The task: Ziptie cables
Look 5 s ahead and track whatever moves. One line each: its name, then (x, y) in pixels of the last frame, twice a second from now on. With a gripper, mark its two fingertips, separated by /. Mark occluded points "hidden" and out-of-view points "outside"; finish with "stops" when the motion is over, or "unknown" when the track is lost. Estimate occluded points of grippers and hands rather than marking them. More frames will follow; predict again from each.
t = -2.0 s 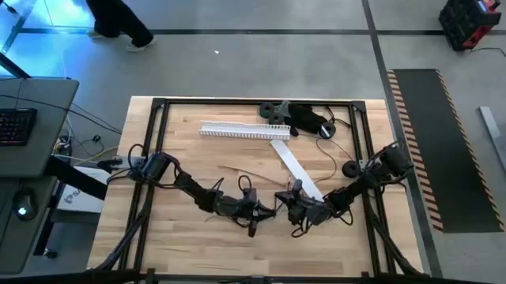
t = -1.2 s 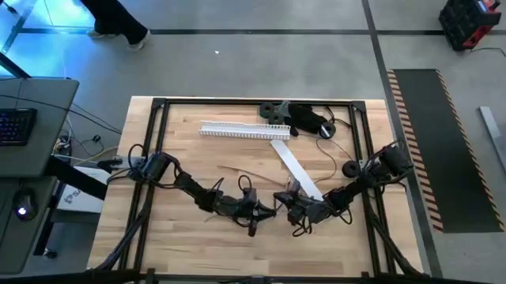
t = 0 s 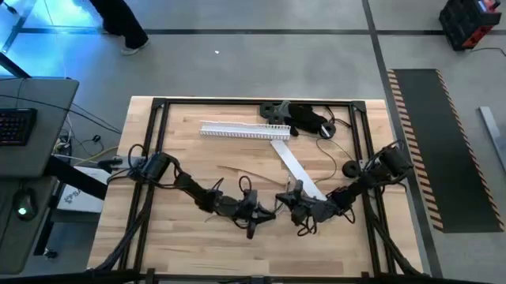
right gripper: (276, 195)/(275, 197) (274, 196)/(274, 199) (274, 197)/(273, 199) (273, 197)/(273, 200) (273, 198)/(273, 201) (273, 200)/(273, 203) (272, 201)/(272, 204) (274, 207)/(274, 210) (277, 205)/(277, 212) (285, 205)/(282, 218) (285, 207)/(282, 217)

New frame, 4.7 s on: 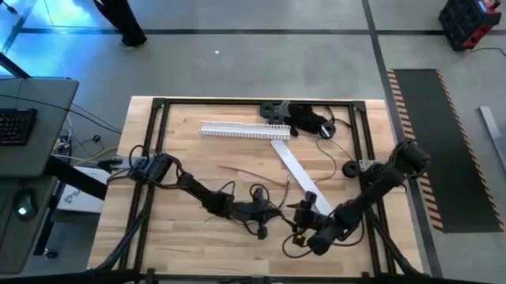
right gripper: (286, 206)/(282, 218) (284, 208)/(282, 217) (281, 210)/(281, 215) (282, 209)/(282, 213) (285, 212)/(285, 215) (285, 214)/(285, 216) (287, 215)/(287, 218) (293, 219)/(292, 222) (296, 222)/(296, 224) (292, 219)/(291, 222) (287, 216)/(287, 219)

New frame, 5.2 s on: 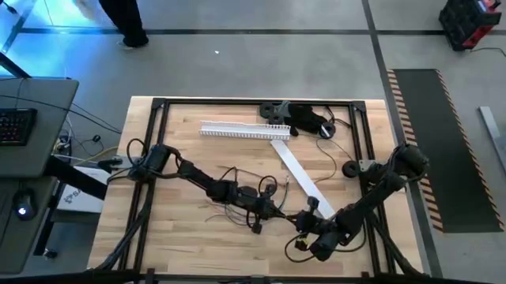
black zip tie: (281, 213) (281, 213) (281, 214) (281, 214) (283, 218) (293, 223) (300, 228) (301, 226) stops
right gripper: (285, 215)/(285, 219) (286, 216)/(286, 219) (287, 216)/(287, 219) (286, 216)/(286, 219) (289, 219)/(289, 221) (308, 233)/(308, 236) (321, 243)/(320, 245) (323, 250)/(322, 253) (306, 229)/(303, 237) (293, 214)/(290, 223) (292, 215)/(290, 221)

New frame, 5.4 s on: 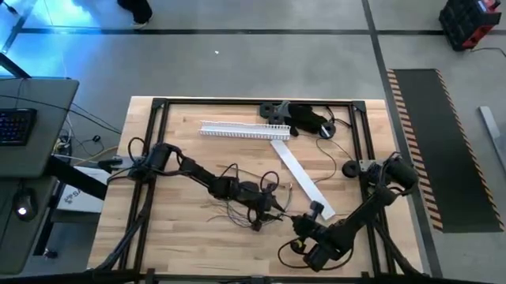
black zip tie: (303, 224) (303, 225) (304, 225) (304, 225) (304, 226) (304, 226) (305, 227) (306, 229) (309, 234) stops
right gripper: (291, 216)/(290, 219) (290, 217)/(290, 219) (290, 217)/(290, 219) (290, 217)/(290, 219) (290, 218)/(290, 220) (291, 219)/(291, 221) (291, 219)/(291, 221) (295, 223)/(295, 225) (306, 233)/(305, 236) (300, 228)/(298, 232) (293, 222)/(291, 227)

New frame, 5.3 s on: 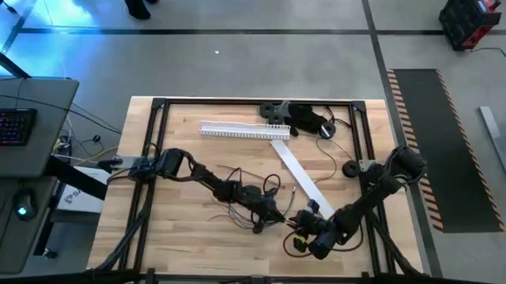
single grey-brown cable: (252, 174) (252, 174) (252, 174) (252, 174) (252, 174) (252, 174) (252, 174) (252, 174) (252, 176) (249, 183) (246, 190)
left gripper: (285, 219)/(284, 222) (285, 220)/(283, 222) (285, 219)/(283, 221) (285, 219)/(283, 221) (285, 219)/(283, 221) (285, 219)/(283, 222) (285, 219)/(283, 222) (278, 214)/(277, 220) (266, 205)/(266, 217) (263, 203)/(262, 212) (259, 200)/(258, 208)
right gripper: (289, 219)/(287, 224) (290, 224)/(289, 226) (302, 237)/(301, 240) (313, 234)/(311, 244) (295, 222)/(293, 230) (290, 222)/(289, 225) (298, 230)/(298, 232) (304, 228)/(302, 234) (297, 215)/(295, 227) (286, 209)/(285, 219) (275, 203)/(275, 210)

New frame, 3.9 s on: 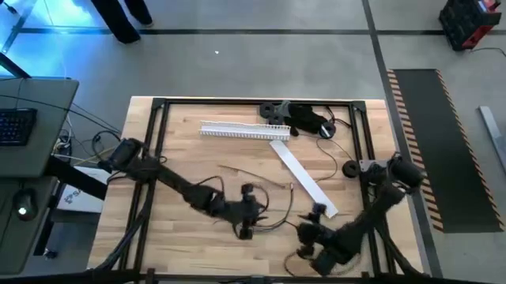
single grey-brown cable: (252, 174) (249, 182) (246, 189) (244, 194) (242, 195) (241, 195) (242, 195) (243, 196) stops
left gripper: (267, 206)/(267, 218) (264, 203)/(263, 213) (260, 200)/(259, 209) (259, 199)/(257, 206) (263, 199)/(260, 205) (262, 196)/(259, 203) (258, 199)/(256, 207) (255, 206)/(253, 214) (253, 211)/(250, 219) stops
right gripper: (299, 216)/(296, 229) (288, 210)/(287, 220) (277, 204)/(277, 212) (270, 200)/(271, 208) (269, 198)/(271, 211) (279, 209)/(279, 223) (280, 212)/(280, 223) (273, 207)/(276, 215) (270, 203)/(275, 211) stops

